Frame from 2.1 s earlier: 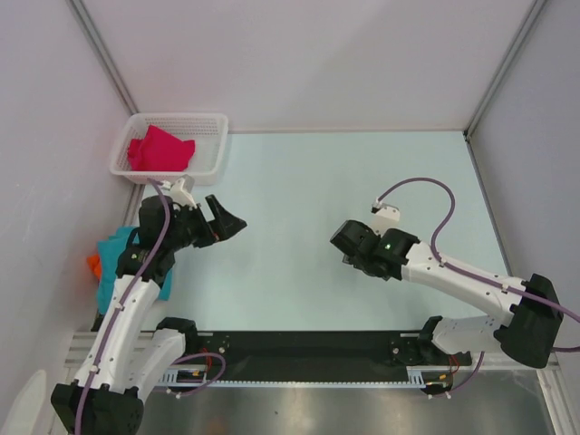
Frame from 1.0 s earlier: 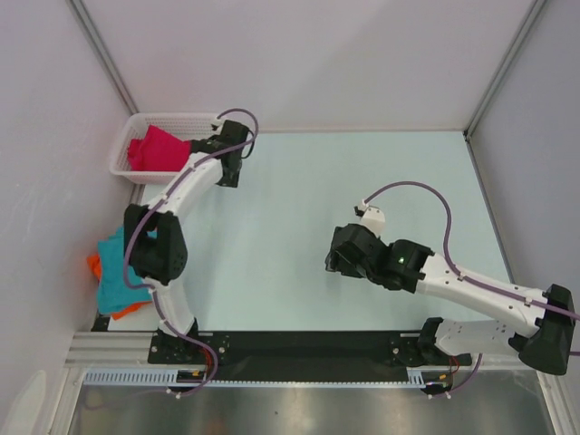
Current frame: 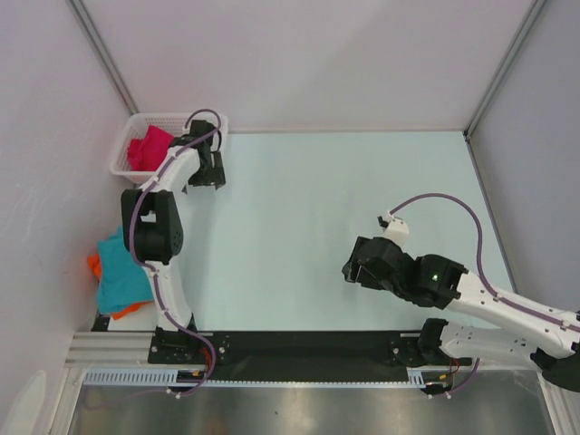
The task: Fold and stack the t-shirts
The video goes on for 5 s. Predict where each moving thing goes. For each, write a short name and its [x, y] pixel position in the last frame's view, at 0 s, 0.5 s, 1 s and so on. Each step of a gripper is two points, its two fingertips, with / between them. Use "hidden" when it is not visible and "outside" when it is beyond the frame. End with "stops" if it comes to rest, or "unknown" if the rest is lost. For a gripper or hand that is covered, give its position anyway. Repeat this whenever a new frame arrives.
white plastic basket: [169, 148] [169, 148] [169, 148] [168, 149] [227, 163] [304, 181] [355, 195] [342, 203] [319, 209] stops
red t-shirt: [160, 150] [160, 150] [160, 150] [159, 152] [218, 161] [295, 173] [346, 184] [331, 191] [302, 198] stops
robot's left gripper: [188, 191]/[215, 188] [193, 160]/[221, 163] [204, 158]/[229, 162] [220, 165]/[224, 165] [223, 168]/[227, 168] [342, 219]/[346, 222] [358, 255]/[362, 260] [348, 263]/[364, 278] [335, 247]/[355, 264] [337, 211]/[358, 231] [270, 175]/[303, 174]
robot's right gripper: [344, 269]/[363, 273] [340, 263]/[359, 267] [341, 247]/[360, 251] [339, 249]/[357, 252] [340, 252]/[356, 254] [359, 242]/[374, 245] [363, 238]/[376, 242] [356, 238]/[369, 241] [351, 235]/[366, 238] [353, 234]/[367, 237] [355, 232]/[370, 235]

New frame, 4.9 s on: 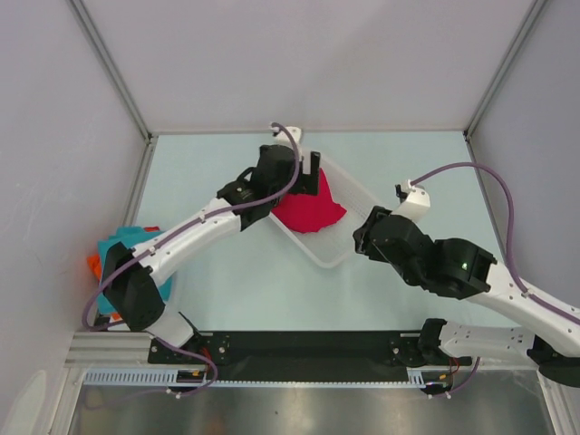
white plastic basket: [318, 208] [318, 208] [331, 210] [366, 218] [400, 226] [422, 233] [423, 233] [423, 233] [426, 232] [451, 228] [459, 228]
red t-shirt: [304, 201] [304, 201] [319, 203] [361, 208] [403, 212] [427, 218] [422, 220] [418, 222] [420, 222] [435, 218] [438, 218]
robot's left gripper: [285, 170]/[317, 175] [239, 223]/[262, 206] [257, 225]/[274, 206] [283, 209]/[283, 209] [345, 191]/[345, 191] [380, 210]/[394, 203] [346, 203]/[365, 194] [283, 162]/[302, 156] [277, 205]/[295, 199] [276, 212]/[293, 207] [275, 213]/[292, 209]
robot's right gripper: [355, 232]/[370, 235] [348, 237]/[363, 239] [347, 238]/[362, 240] [343, 241]/[358, 242] [351, 236]/[366, 238] [373, 238]/[388, 241] [368, 244]/[384, 247] [346, 274]/[363, 276] [351, 271]/[369, 274] [389, 256]/[406, 262] [371, 230]/[388, 233]

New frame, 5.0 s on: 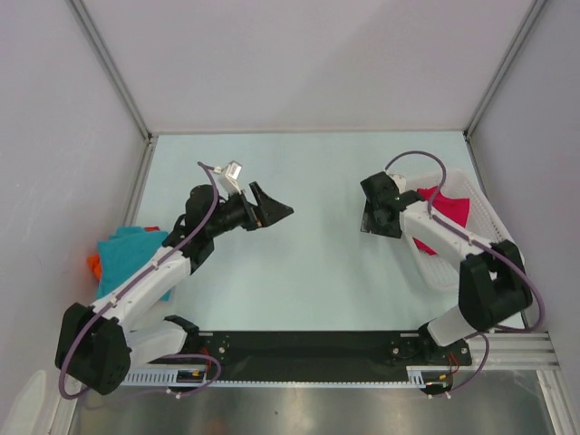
white plastic basket: [459, 228] [474, 225] [489, 227] stops
red t-shirt: [437, 218] [459, 216] [475, 218] [474, 219] [471, 220] [470, 220] [470, 220] [469, 219] [468, 211] [407, 159] [306, 197]
robot's left gripper: [275, 213]/[291, 209] [265, 216]/[282, 214] [265, 218]/[282, 216] [264, 221]/[282, 219] [265, 220]/[281, 224] [268, 222]/[283, 229] [268, 225]/[281, 234] [268, 219]/[282, 226] [272, 218]/[286, 224] [275, 222]/[287, 228] [269, 228]/[281, 235]
robot's right gripper: [371, 230]/[388, 233] [387, 225]/[403, 230] [402, 222]/[418, 228] [387, 169]/[406, 175] [440, 208]/[459, 221] [455, 211]/[473, 226] [457, 209]/[473, 225] [461, 219]/[461, 219] [467, 170]/[467, 170] [392, 91]/[392, 91] [348, 187]/[348, 187]

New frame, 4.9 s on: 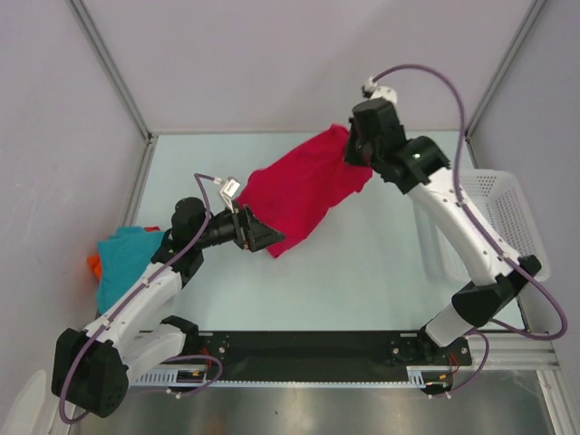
red t-shirt: [304, 188] [313, 228] [316, 239] [316, 239] [316, 239] [314, 237] [309, 237] [309, 241] [308, 244] [300, 246] [293, 251]
robot's left gripper: [272, 229]/[284, 235] [266, 229]/[279, 234] [241, 251]/[263, 242] [236, 251]/[261, 239] [262, 231]/[262, 231] [262, 209]/[262, 209] [247, 216]/[247, 216] [246, 229]/[246, 229] [248, 238]/[248, 238] [248, 240]/[248, 240] [238, 246]/[254, 242]
robot's right gripper: [350, 149]/[350, 149] [341, 205]/[355, 206] [344, 196]/[359, 198] [348, 192]/[363, 195] [354, 194]/[369, 197] [349, 201]/[363, 203] [344, 192]/[356, 194] [348, 207]/[360, 208] [363, 212]/[363, 212] [362, 230]/[362, 230] [368, 268]/[369, 268]

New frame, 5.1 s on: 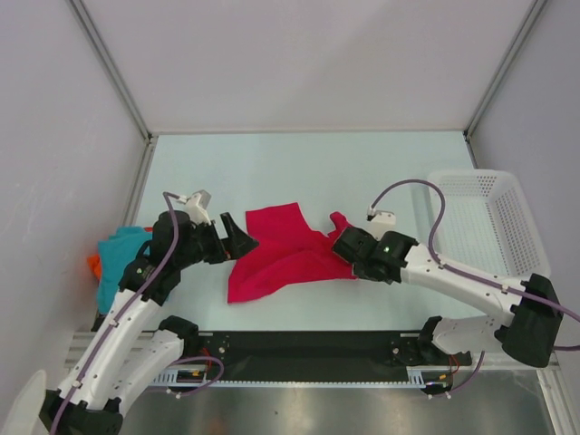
red t-shirt: [292, 253] [301, 254] [304, 254] [304, 254] [304, 253] [305, 256] [305, 256] [305, 256] [311, 249] [319, 239] [317, 237]
robot's left gripper: [234, 246]/[257, 242] [239, 244]/[263, 237] [239, 241]/[261, 233] [251, 234]/[251, 234] [251, 245]/[251, 245] [252, 268]/[252, 268] [253, 267]/[253, 267] [254, 265]/[254, 265] [257, 265]/[257, 265] [236, 236]/[236, 236] [223, 227]/[223, 227]
robot's right gripper: [362, 267]/[375, 269] [351, 234]/[368, 236] [363, 219]/[379, 222] [359, 228]/[373, 230] [362, 225]/[376, 227] [354, 194]/[369, 197] [327, 207]/[342, 208] [337, 231]/[344, 231] [343, 227]/[343, 227] [393, 185]/[393, 185] [395, 206]/[395, 206]

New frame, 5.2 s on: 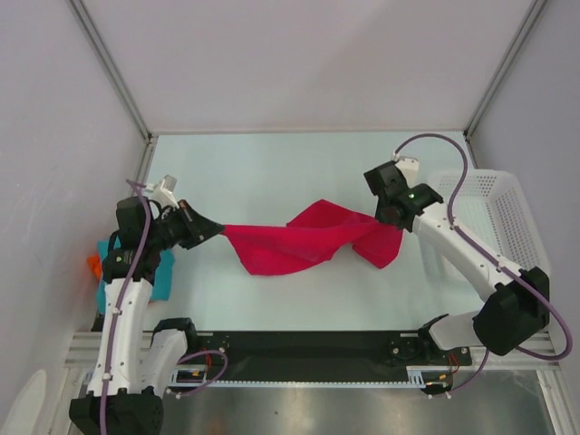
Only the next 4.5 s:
red t-shirt: [315, 237] [319, 256] [319, 257] [319, 258] [321, 258] [322, 257] [322, 257] [322, 257] [322, 256] [321, 252]
robot's left gripper: [223, 227]/[223, 227] [239, 272]/[239, 272] [231, 262]/[243, 248] [228, 258]/[244, 238] [224, 253]/[247, 236] [234, 263]/[256, 249] [250, 259]/[250, 259] [250, 261]/[260, 253] [262, 259]/[262, 259] [254, 205]/[254, 205]
robot's right gripper: [390, 216]/[390, 216] [374, 265]/[374, 265] [361, 262]/[374, 263] [361, 257]/[374, 258] [365, 246]/[379, 248] [372, 242]/[386, 244] [375, 242]/[389, 244] [376, 243]/[390, 245] [377, 244]/[391, 247] [373, 248]/[386, 250]

